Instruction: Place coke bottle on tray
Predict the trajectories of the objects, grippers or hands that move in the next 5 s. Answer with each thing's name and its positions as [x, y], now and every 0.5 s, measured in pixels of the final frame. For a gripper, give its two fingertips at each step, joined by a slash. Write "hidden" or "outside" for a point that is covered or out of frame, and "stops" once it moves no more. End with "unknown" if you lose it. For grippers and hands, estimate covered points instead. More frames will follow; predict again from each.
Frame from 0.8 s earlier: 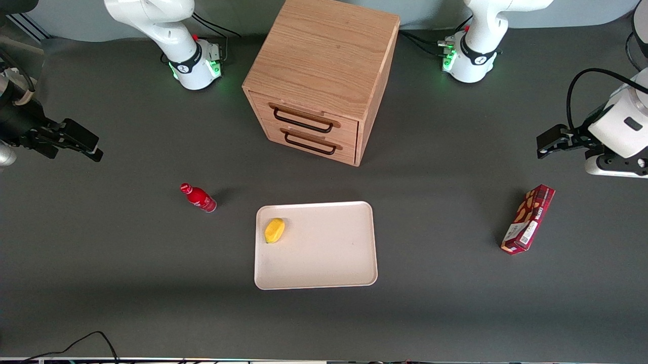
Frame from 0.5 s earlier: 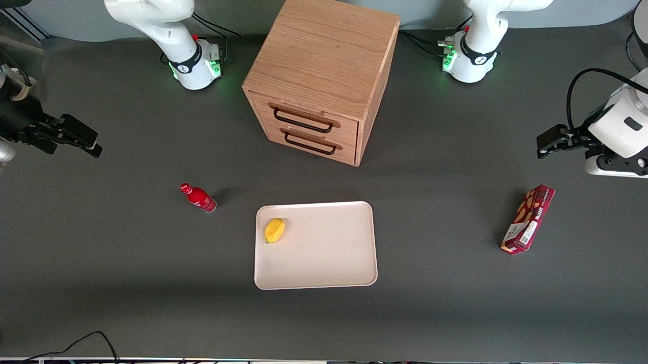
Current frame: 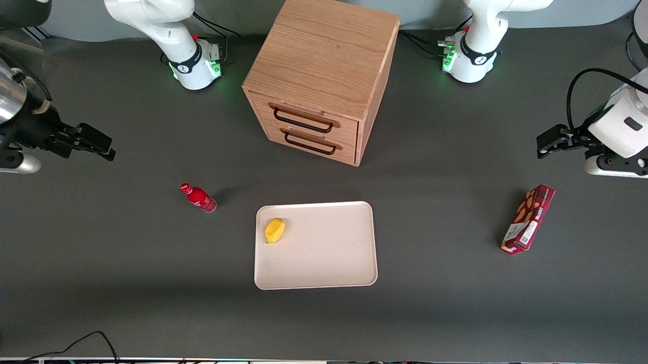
red coke bottle: [199, 198] [199, 198] [199, 198] [199, 198] [200, 201] [192, 206] [211, 215] [245, 251] [264, 264] stops
gripper: [73, 155]/[113, 158] [124, 182]/[158, 184] [169, 193]/[197, 194] [177, 191]/[203, 193] [189, 193]/[198, 193] [172, 198]/[182, 198] [187, 201]/[199, 201] [230, 245]/[241, 246] [249, 256]/[259, 258] [251, 257]/[261, 259] [231, 268]/[260, 273]

